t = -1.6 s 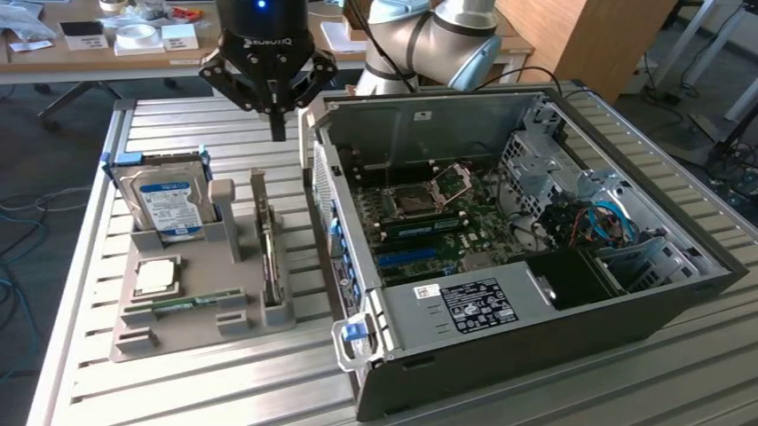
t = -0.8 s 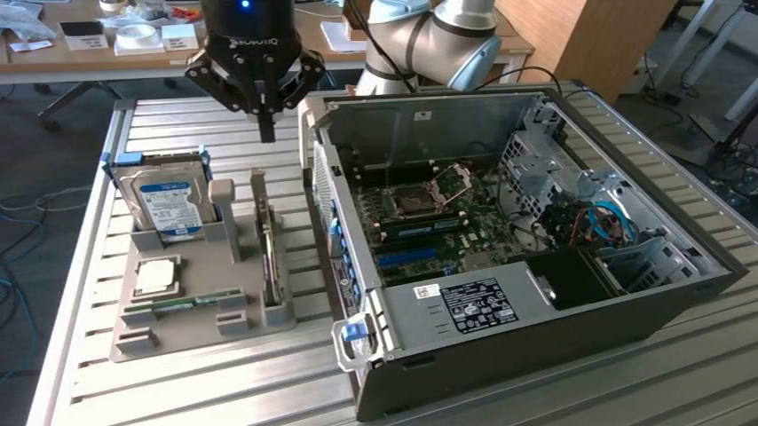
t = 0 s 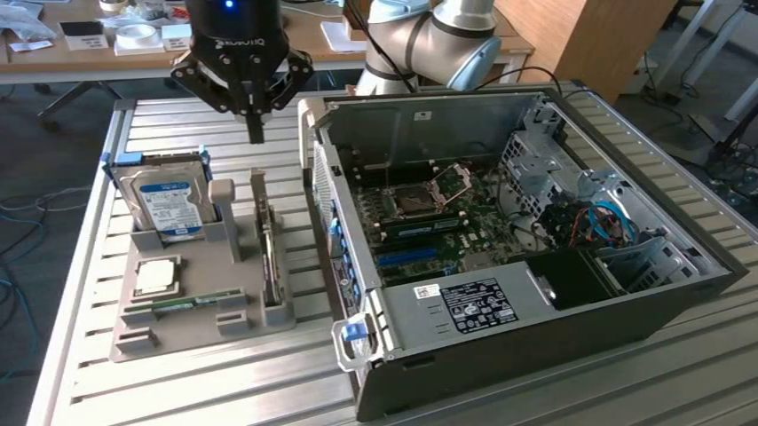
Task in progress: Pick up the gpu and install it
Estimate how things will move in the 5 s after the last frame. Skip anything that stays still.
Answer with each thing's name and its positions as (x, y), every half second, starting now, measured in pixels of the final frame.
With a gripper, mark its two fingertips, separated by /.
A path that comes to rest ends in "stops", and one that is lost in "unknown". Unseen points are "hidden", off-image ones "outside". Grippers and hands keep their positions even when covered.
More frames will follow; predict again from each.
gripper: (258, 142)/(257, 142) (255, 142)/(254, 142) (254, 142)/(254, 142) (250, 143)/(250, 143) (247, 143)/(246, 143) (246, 143)/(245, 143) (244, 144)/(243, 144) (244, 144)/(243, 144) (244, 147)/(243, 147) (244, 150)/(244, 150) (245, 154)/(244, 154)

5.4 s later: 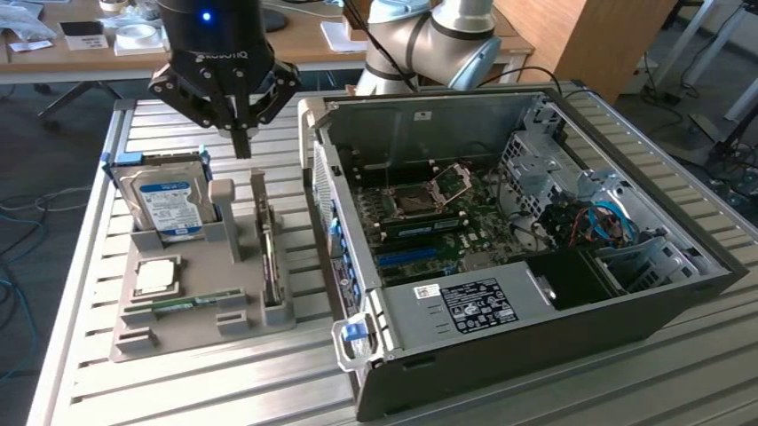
gripper: (245, 157)/(244, 157) (246, 161)/(245, 161) (246, 166)/(245, 166) (246, 168)/(246, 168) (245, 170)/(245, 170) (242, 171)/(242, 171) (242, 174)/(242, 174) (242, 176)/(241, 176) (238, 177)/(237, 177) stops

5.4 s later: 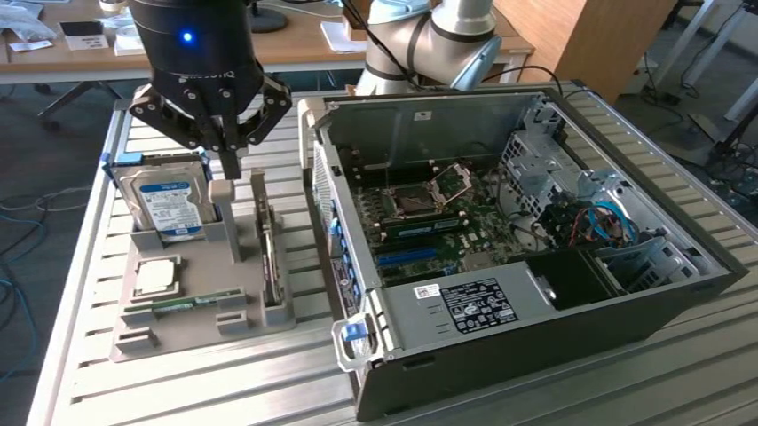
gripper: (235, 177)/(235, 178) (237, 177)/(233, 178) (247, 176)/(223, 178) (254, 175)/(215, 178) (255, 177)/(216, 181) (259, 183)/(221, 186) (262, 189)/(225, 192) (265, 194)/(228, 197) (267, 197)/(230, 201) stops

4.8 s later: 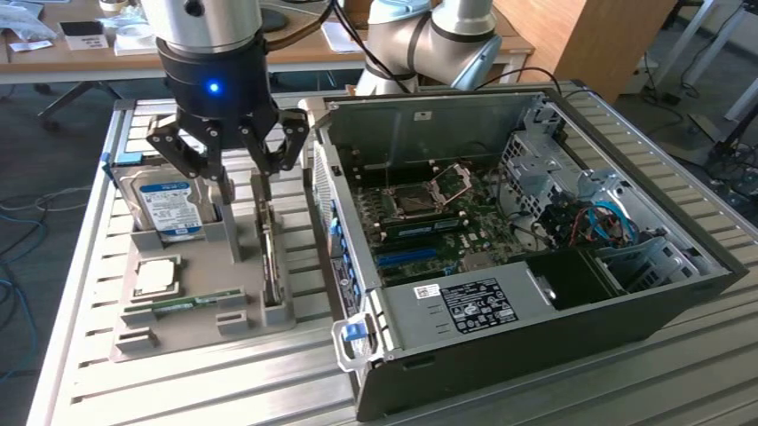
gripper: (267, 198)/(231, 202) (275, 199)/(239, 202) (277, 204)/(242, 207) (278, 209)/(244, 212) (278, 211)/(244, 214) (279, 212)/(244, 215) (279, 217)/(245, 220) (280, 222)/(246, 225) (280, 224)/(247, 227) stops

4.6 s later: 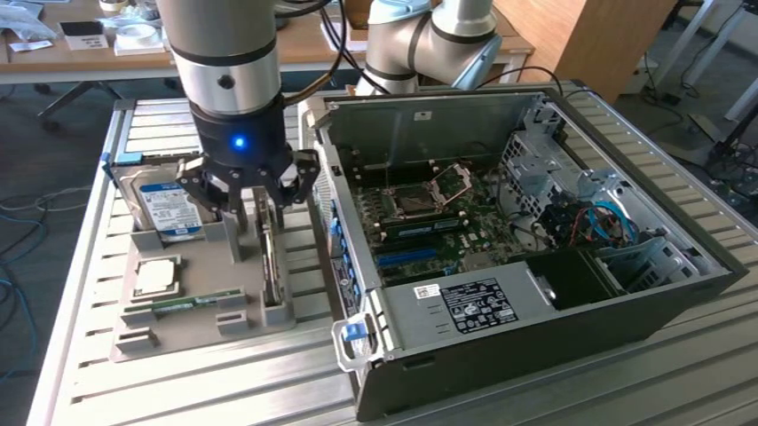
gripper: (280, 225)/(247, 229) (281, 230)/(248, 233) (281, 234)/(249, 238) (282, 242)/(251, 246) (282, 244)/(251, 248) (283, 248)/(252, 252) (283, 251)/(253, 254) stops

